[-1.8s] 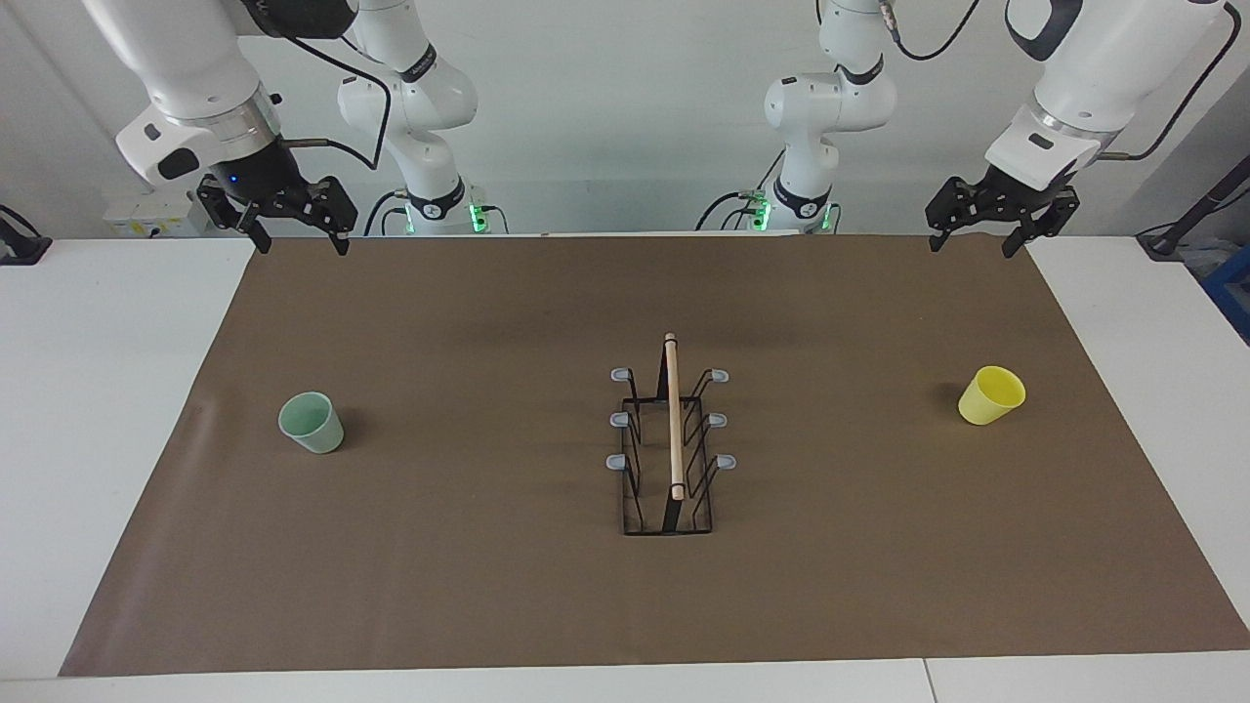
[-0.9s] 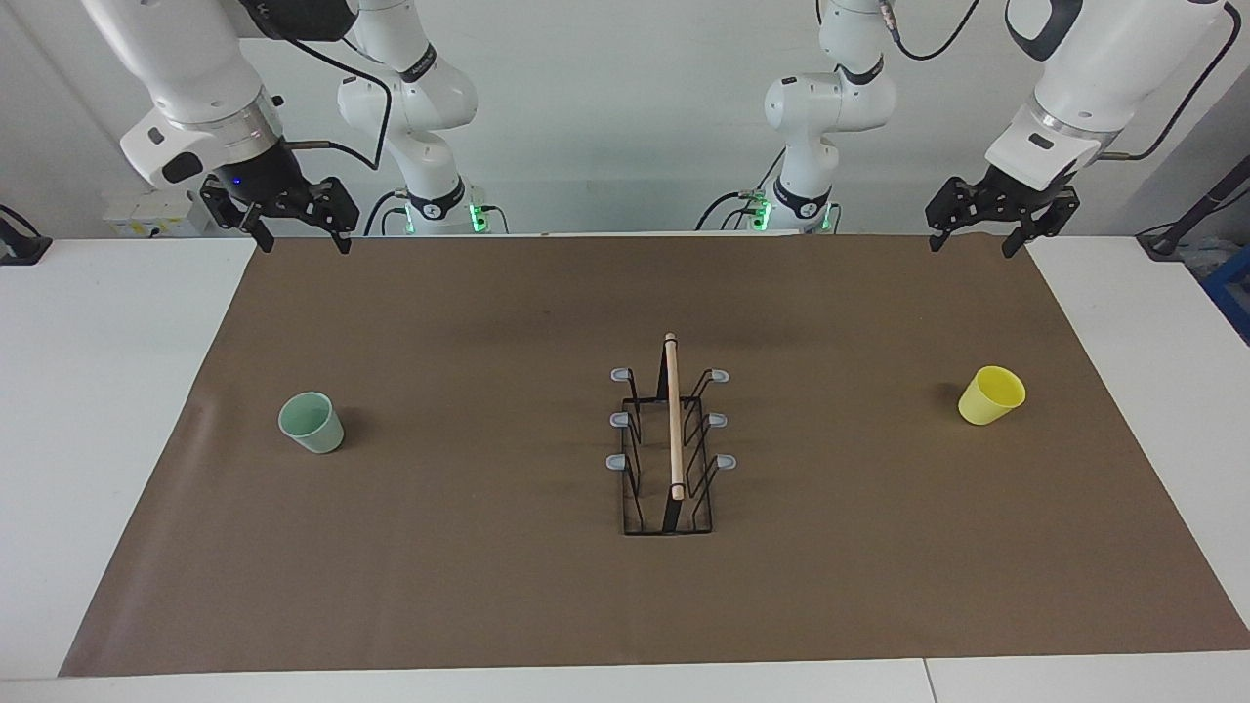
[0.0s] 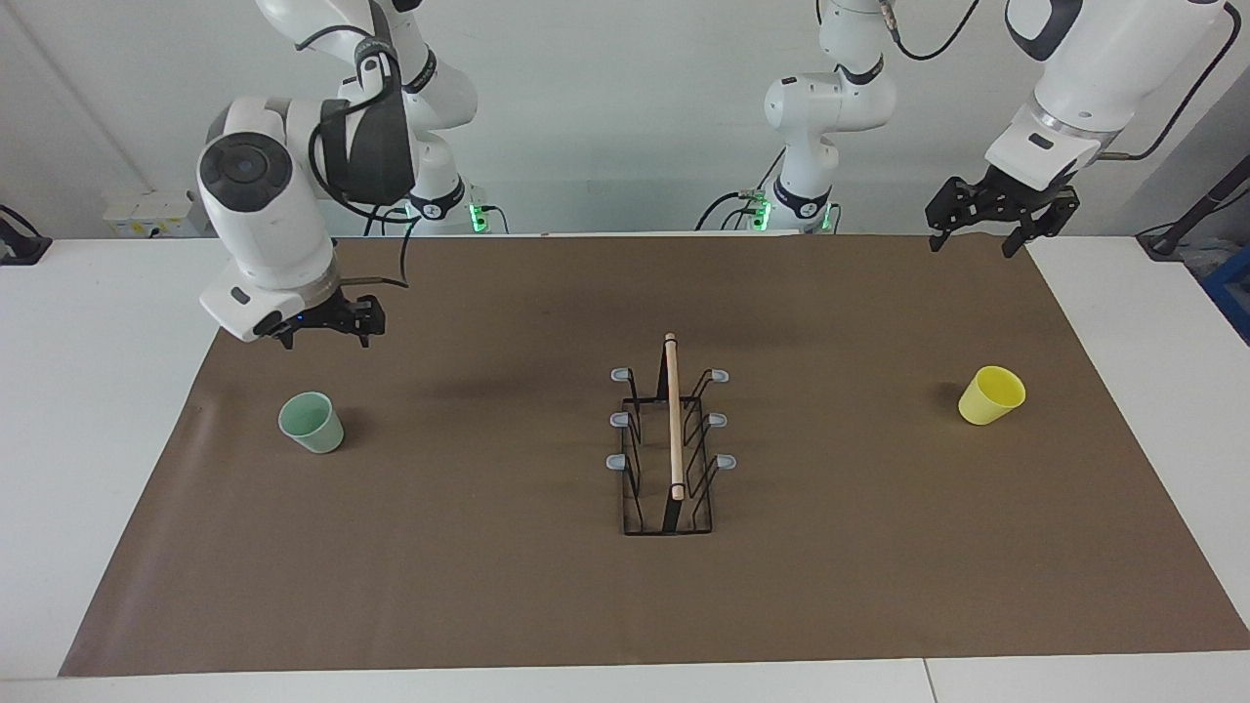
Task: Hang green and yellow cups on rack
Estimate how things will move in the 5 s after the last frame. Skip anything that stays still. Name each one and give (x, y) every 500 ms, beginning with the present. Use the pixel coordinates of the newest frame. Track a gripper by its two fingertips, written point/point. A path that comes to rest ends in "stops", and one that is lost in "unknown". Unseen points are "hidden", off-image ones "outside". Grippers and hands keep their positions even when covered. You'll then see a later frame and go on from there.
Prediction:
robot's right gripper: (292, 343)/(362, 342) (306, 402)/(366, 373) (319, 430)/(346, 383) (359, 443)/(363, 395) (337, 445)/(345, 399) (320, 455)/(326, 409) (313, 452)/(320, 407) (309, 448)/(314, 415) (309, 448)/(315, 416) (303, 440)/(321, 411) (297, 422)/(329, 396)

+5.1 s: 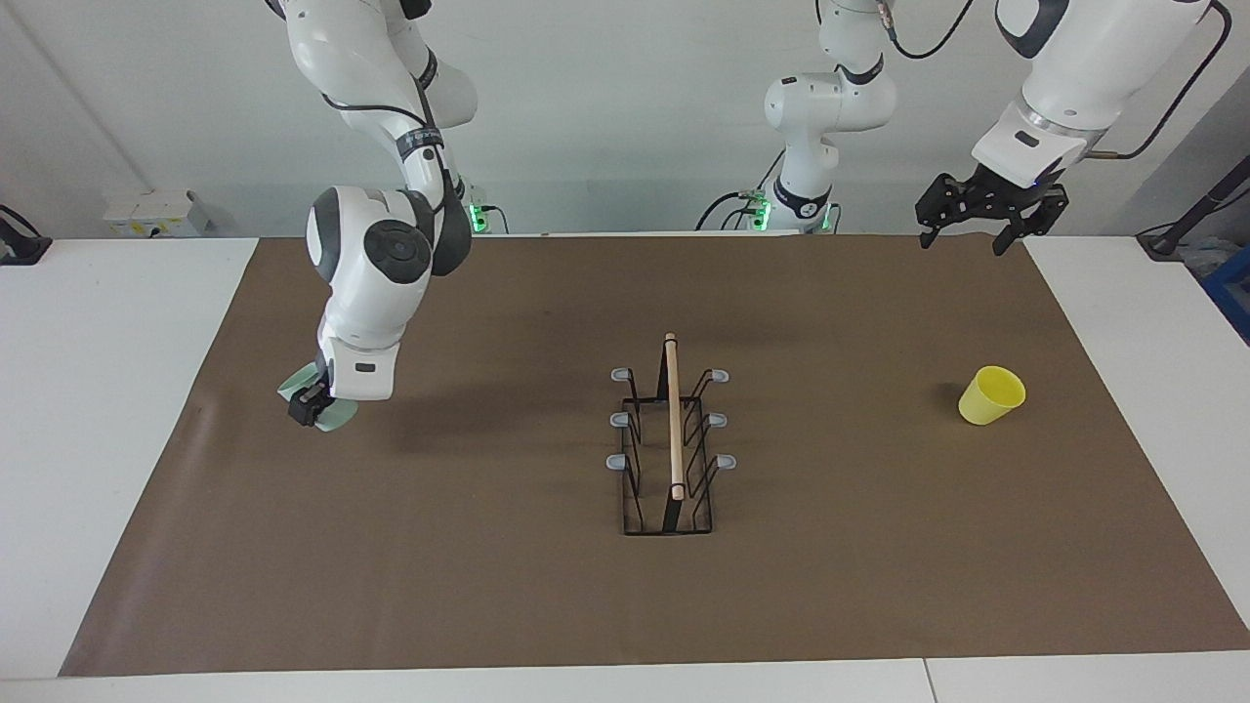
green cup: (316, 396) (349, 389) (380, 389) (435, 387) (490, 371) (538, 342) (574, 331) (602, 338) (616, 346) stops
robot's left gripper: (928, 243)/(996, 249) (968, 252)/(1031, 255) (1017, 331)/(1067, 320) (1086, 371)/(1102, 341) (1095, 389)/(1082, 349) (1093, 392)/(1058, 351) (1058, 396)/(1013, 361) (1023, 400)/(976, 369) (1017, 420)/(967, 390) (1004, 425)/(955, 395) (985, 428)/(950, 405)
robot's right gripper: (307, 420)/(341, 394) (332, 408)/(372, 383) (359, 405)/(404, 382) (420, 417)/(465, 390) (486, 398)/(525, 362) (523, 373)/(557, 334) (577, 351)/(608, 313) (594, 366)/(625, 329) (611, 369)/(641, 334) stops

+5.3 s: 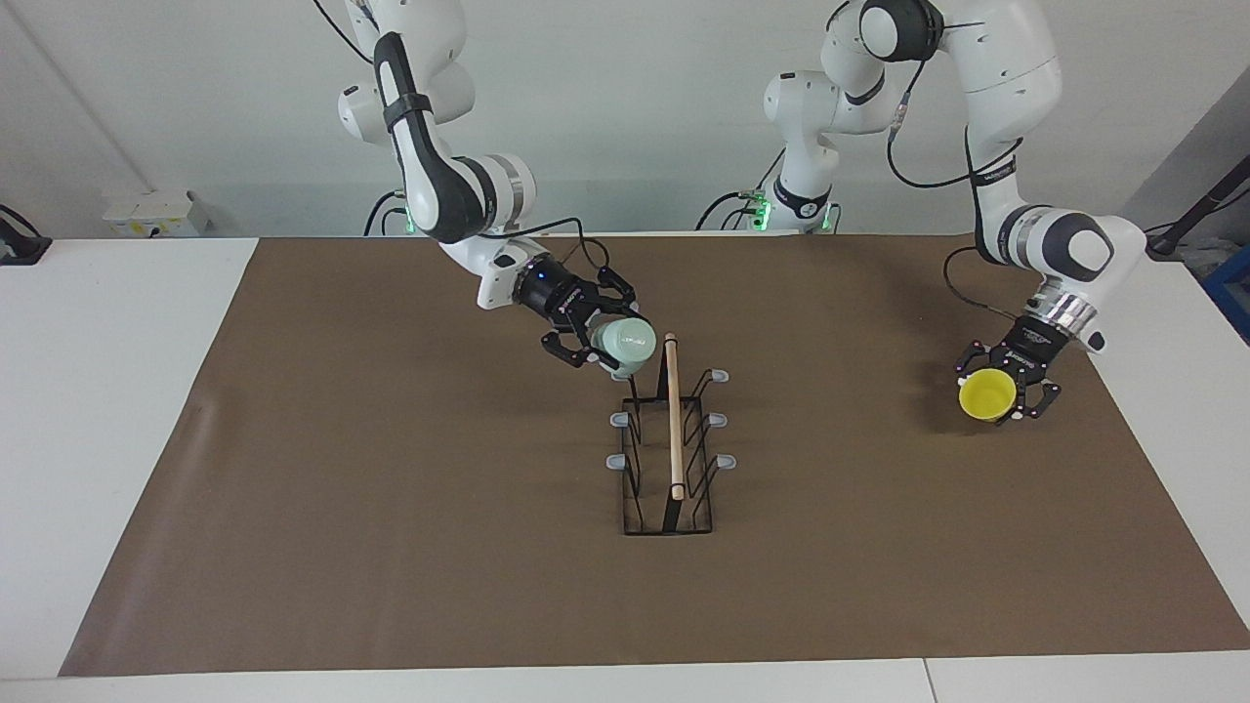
green cup: (625, 346) (632, 356) (633, 371) (630, 379) stops
yellow cup: (988, 394) (1035, 375) (1041, 365) (997, 368) (960, 359) (893, 355) (827, 351) (798, 345) (766, 343) (746, 354) (729, 366)
robot's left gripper: (998, 428)/(962, 406) (1050, 412)/(1008, 391) (1060, 406)/(1025, 382) (1004, 408)/(991, 381) (964, 397)/(964, 369) (886, 393)/(906, 366) (821, 384)/(847, 360) (801, 377)/(824, 354) (768, 371)/(794, 352) (747, 384)/(776, 366) (726, 394)/(754, 378)
robot's right gripper: (620, 365)/(648, 329) (625, 374)/(653, 340) (628, 390)/(654, 356) (626, 398)/(652, 365) (616, 402)/(652, 357) (592, 409)/(633, 366) (525, 422)/(573, 381) (422, 434)/(469, 391) (347, 420)/(388, 371) (292, 394)/(336, 343) (280, 367)/(335, 322)

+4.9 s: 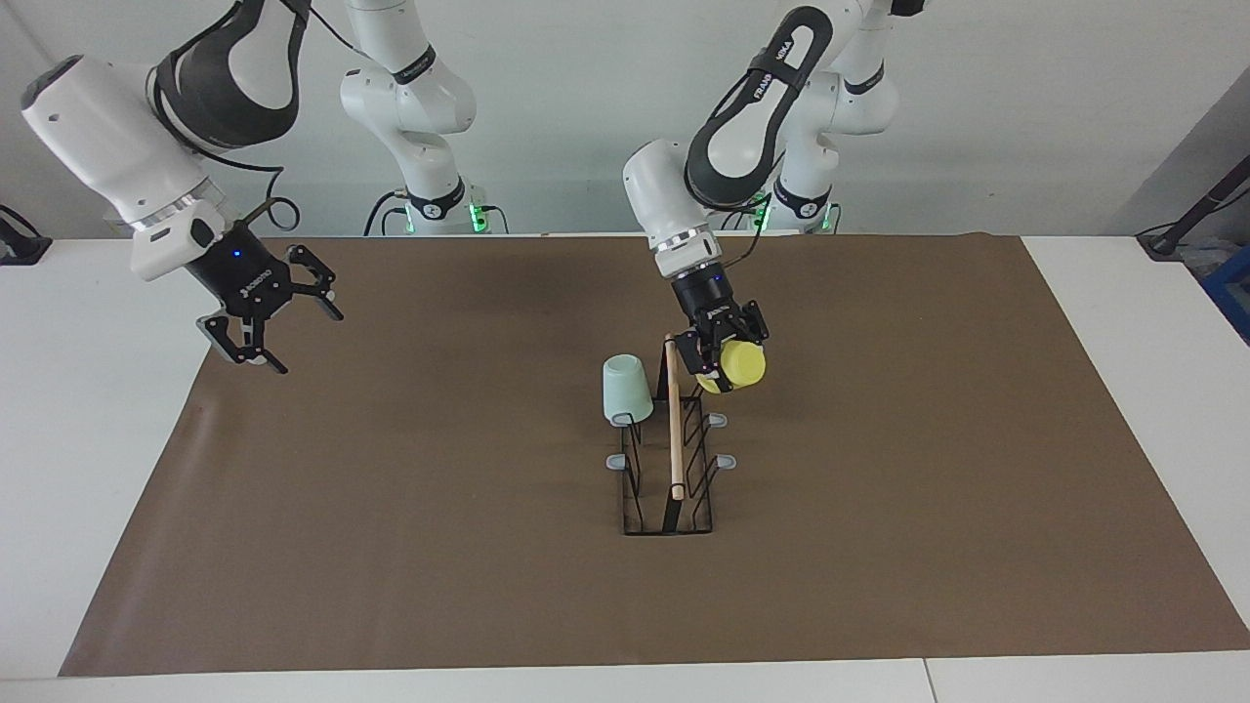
yellow cup: (732, 365) (720, 368) (707, 385) stops
robot's left gripper: (732, 394)/(760, 377) (720, 395)/(747, 379) (711, 392)/(750, 370) (716, 393)/(761, 367) (781, 397)/(837, 369) (895, 352)/(961, 340) (969, 316)/(1036, 313) (972, 276)/(1043, 278) (960, 247)/(1030, 251) (941, 241)/(1009, 244) (937, 241)/(1005, 243)
robot's right gripper: (285, 370)/(336, 322) (261, 357)/(328, 324) (294, 331)/(365, 319) (285, 270)/(357, 269) (281, 267)/(352, 268) (282, 268)/(354, 269) (275, 268)/(346, 269) (278, 266)/(349, 267) (281, 248)/(351, 249) stops

